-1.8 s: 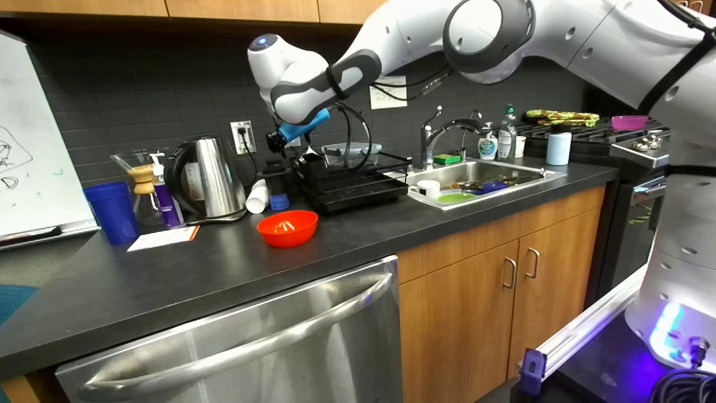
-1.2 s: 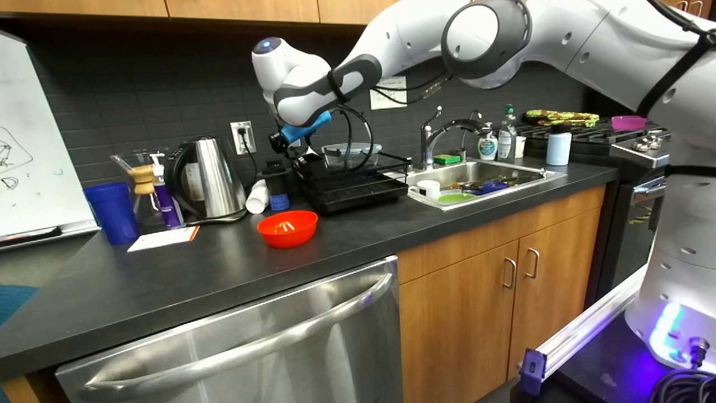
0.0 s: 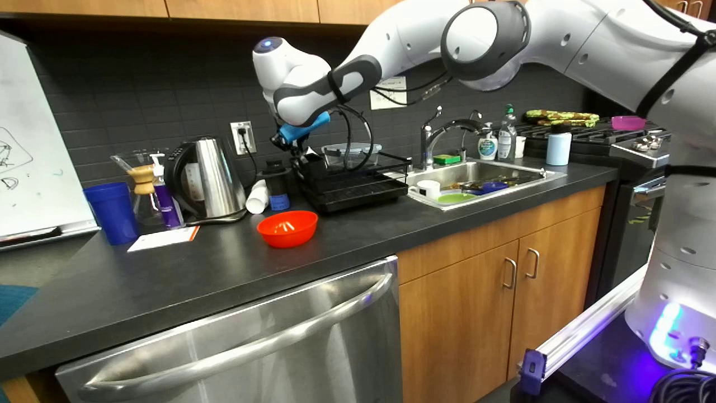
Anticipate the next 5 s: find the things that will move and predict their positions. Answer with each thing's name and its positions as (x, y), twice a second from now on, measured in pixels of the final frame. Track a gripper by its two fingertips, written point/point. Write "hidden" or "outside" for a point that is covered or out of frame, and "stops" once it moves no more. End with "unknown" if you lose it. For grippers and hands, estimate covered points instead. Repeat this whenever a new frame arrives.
white plastic knife: (305, 175) (305, 175) (305, 175) (305, 175) (305, 175) (305, 175) (305, 175) (305, 168) (303, 156) (299, 142) (294, 135)
gripper: (300, 148)/(293, 153) (290, 140)/(284, 142) (291, 135)/(278, 141) (297, 132)/(273, 143) (301, 146)/(278, 158) (304, 144)/(288, 154) (299, 148)/(295, 151) (300, 146)/(295, 148) (296, 131)/(291, 133) (292, 120)/(287, 122) (287, 111)/(282, 113)

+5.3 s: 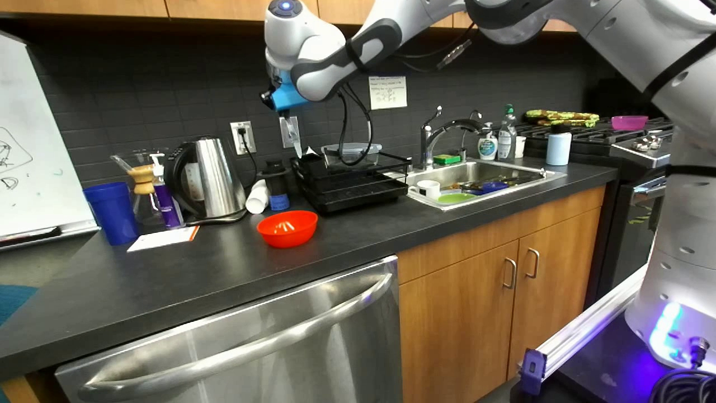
white plastic knife: (292, 133) (287, 128) (287, 143) (288, 160) (291, 166) (284, 175) (278, 186) (274, 192) (277, 195) (281, 204) (284, 214)
gripper: (285, 111)/(280, 112) (280, 104)/(274, 105) (275, 110)/(268, 112) (276, 136)/(270, 138) (282, 141)/(275, 143) (276, 149)/(269, 151) (269, 161)/(261, 162) (267, 159)/(260, 160) (269, 163)/(262, 165) (272, 175)/(265, 177) (275, 178)/(263, 182)

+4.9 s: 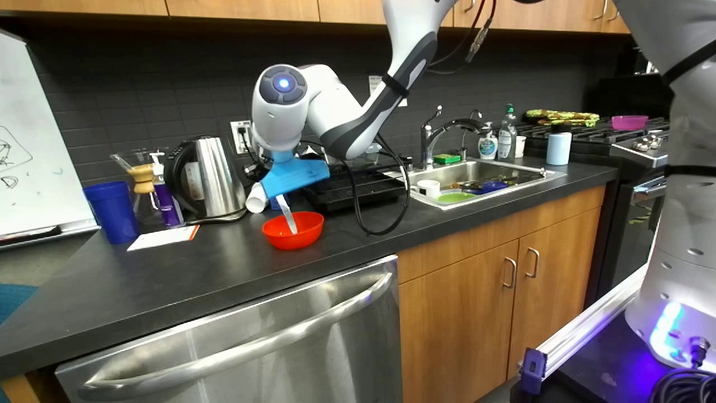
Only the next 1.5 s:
white plastic knife: (284, 209) (284, 226) stops
gripper: (273, 178)/(265, 181) (281, 175)/(257, 183) (281, 165)/(249, 177) (263, 124)/(229, 137)

